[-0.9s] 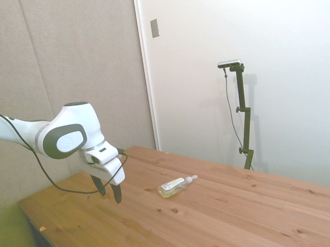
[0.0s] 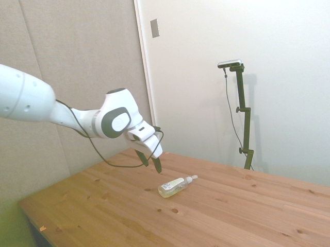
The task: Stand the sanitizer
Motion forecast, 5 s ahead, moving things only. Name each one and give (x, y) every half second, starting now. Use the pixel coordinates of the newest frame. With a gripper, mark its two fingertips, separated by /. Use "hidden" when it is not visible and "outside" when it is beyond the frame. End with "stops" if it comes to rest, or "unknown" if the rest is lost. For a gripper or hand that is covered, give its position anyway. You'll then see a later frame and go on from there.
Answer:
clear sanitizer pump bottle: (175, 187) (175, 187) (175, 187) (175, 187) (175, 185) (174, 183) (174, 178) (170, 164) (167, 162) (166, 165) (165, 168)
gripper: (165, 169)/(154, 163) (192, 173)/(181, 166) (196, 180)/(186, 173) (199, 182)/(188, 175) (197, 181)/(190, 176) (194, 181)/(191, 178) (190, 167)/(189, 166) (176, 147)/(176, 147) (170, 147)/(169, 147) (168, 154)/(168, 153) (167, 156)/(165, 154)

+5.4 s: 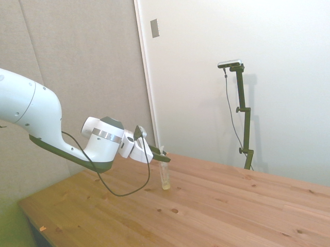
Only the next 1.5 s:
gripper: (167, 159)/(164, 154) (159, 168)/(153, 161) (132, 192)/(124, 186) (123, 197)/(107, 192)

